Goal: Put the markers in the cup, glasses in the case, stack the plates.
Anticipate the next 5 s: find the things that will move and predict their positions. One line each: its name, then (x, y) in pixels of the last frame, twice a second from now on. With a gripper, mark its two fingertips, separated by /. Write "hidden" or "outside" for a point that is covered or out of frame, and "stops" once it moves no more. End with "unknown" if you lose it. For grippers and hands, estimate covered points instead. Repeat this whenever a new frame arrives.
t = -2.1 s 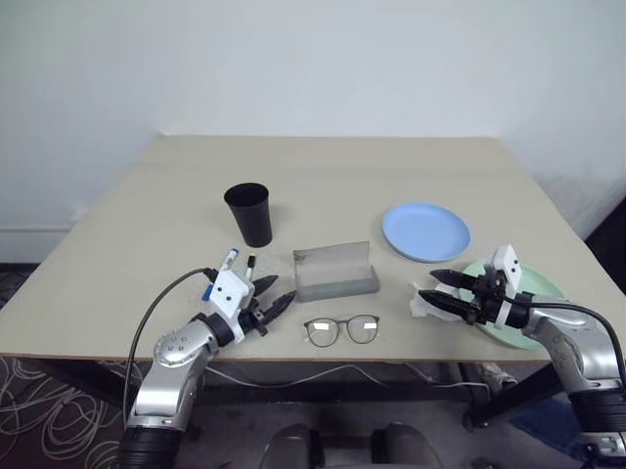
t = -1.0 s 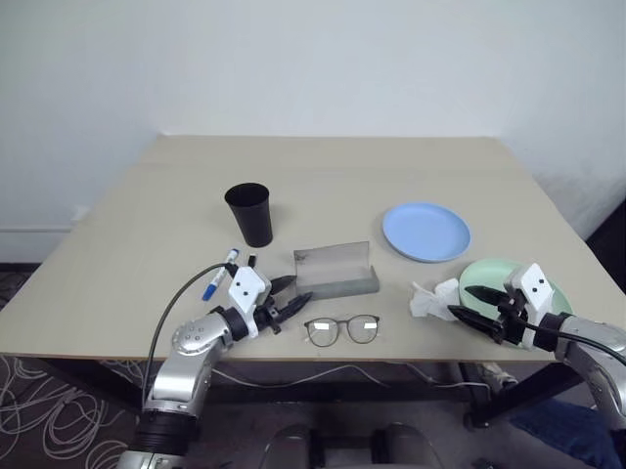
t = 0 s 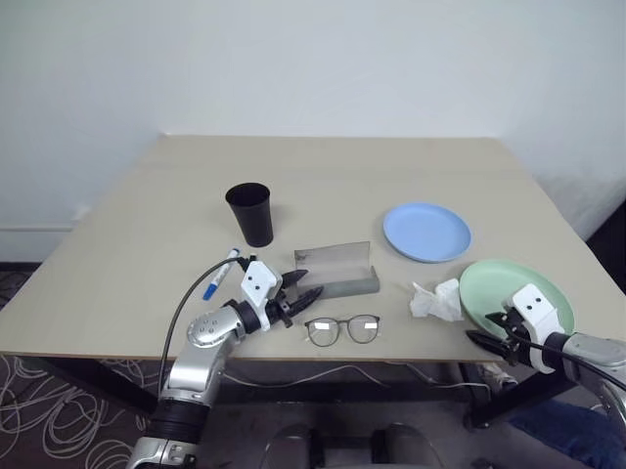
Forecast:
green plate: (515, 304) (517, 297) (507, 246) (471, 208) (424, 220) (417, 227) stops
crumpled white tissue: (435, 300) (435, 300) (434, 300) (432, 300) (431, 299) (427, 297) (427, 297) (427, 295) (426, 282) (426, 228) (426, 235)
left gripper: (308, 271)/(324, 287) (309, 273)/(325, 288) (311, 272)/(326, 288) (310, 271)/(325, 287) (307, 268)/(323, 284) (307, 266)/(324, 282) (319, 266)/(335, 284) (322, 268)/(337, 286) (324, 270)/(340, 288) (325, 269)/(340, 286) (332, 273)/(345, 294)
right gripper: (485, 316)/(466, 332) (486, 306)/(478, 311) (476, 258)/(469, 264) (445, 224)/(439, 230) (408, 230)/(401, 239) (409, 229)/(399, 251) (420, 273)/(415, 295) (417, 275)/(412, 289) (416, 268)/(411, 274) (421, 218)/(419, 223) (415, 238)/(410, 252)

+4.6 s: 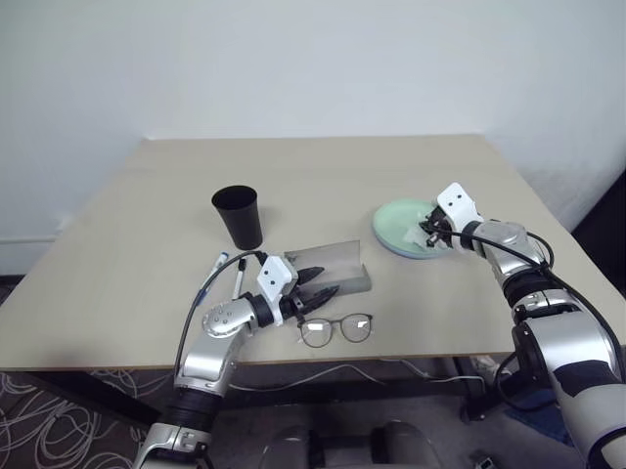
eyeglasses: (335, 329) (335, 329) (335, 329) (335, 329) (335, 329) (339, 330) (342, 320) (335, 284) (328, 262) (329, 274) (329, 277)
left gripper: (325, 268)/(340, 286) (334, 275)/(346, 296) (343, 282)/(351, 305) (334, 303)/(332, 327) (337, 312)/(331, 335) (344, 321)/(341, 333) (348, 315)/(346, 322) (342, 279)/(340, 286) (335, 257)/(334, 263) (336, 268)/(337, 277) (335, 255)/(336, 265)
right gripper: (423, 218)/(419, 225) (413, 243)/(408, 258) (403, 268)/(397, 292) (394, 278)/(388, 305) (391, 285)/(383, 312) stops

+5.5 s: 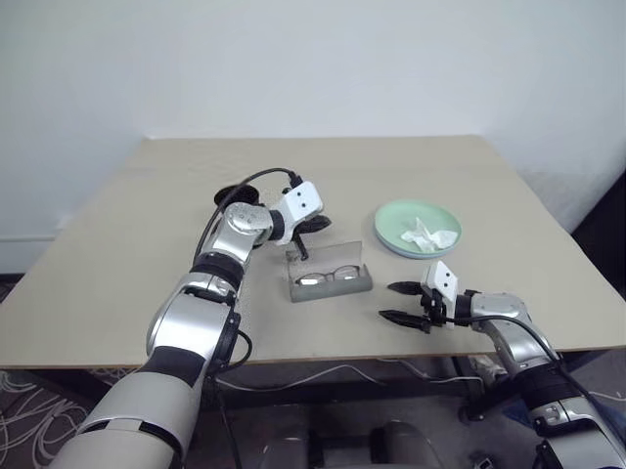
black-capped marker: (242, 279) (242, 279) (242, 279) hidden hidden (240, 279) (258, 275) (238, 209) (228, 168) hidden hidden
left gripper: (331, 220)/(329, 224) (324, 246)/(323, 250) (333, 266)/(332, 270) (284, 264)/(299, 266) (221, 257)/(255, 256) (228, 257)/(261, 256) (253, 258)/(266, 258) (235, 181)/(244, 182) (224, 135)/(233, 135) (225, 144)/(249, 147) (221, 158)/(252, 163)
right gripper: (387, 286)/(379, 313) (392, 262)/(382, 290) (393, 255)/(383, 283) (387, 254)/(378, 281) (379, 253)/(372, 279) (381, 260)/(371, 287) stops

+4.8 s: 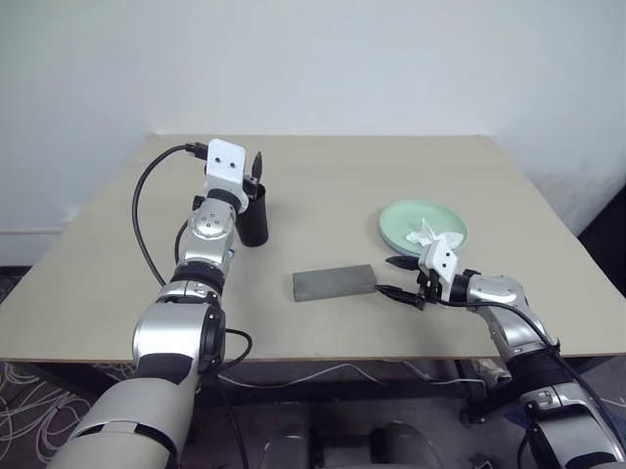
blue-capped marker: (216, 276) (203, 280) (215, 274) (215, 274) (212, 273) (228, 279) (262, 193) (228, 140) (238, 153) (242, 161) (246, 170)
left gripper: (224, 148)/(259, 151) (216, 174)/(242, 181) (189, 245)/(213, 252) (204, 252)/(228, 261) (215, 249)/(232, 257) (243, 259)/(249, 265) (268, 164)/(280, 170) (227, 106)/(240, 110) (238, 119)/(251, 124) (242, 128)/(254, 133) (246, 139)/(258, 143)
right gripper: (385, 260)/(375, 286) (385, 259)/(375, 285) (381, 259)/(372, 285) (379, 261)/(370, 287) (381, 266)/(372, 292) (381, 264)/(372, 290) (379, 263)/(370, 289) (379, 255)/(369, 281) (383, 232)/(372, 255) (384, 234)/(372, 257) (386, 239)/(373, 262)

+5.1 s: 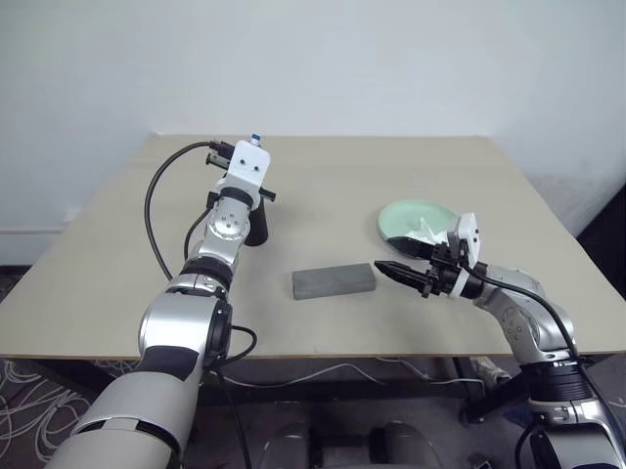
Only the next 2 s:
blue-capped marker: (246, 172) hidden hidden hidden (237, 219)
left gripper: (247, 142)/(259, 146) (242, 138)/(266, 148) (239, 136)/(273, 151) (254, 163)/(280, 178) (254, 242)/(271, 266)
right gripper: (386, 240)/(374, 263) (388, 242)/(375, 264) (388, 242)/(374, 264) (393, 243)/(379, 266) (414, 254)/(401, 278)

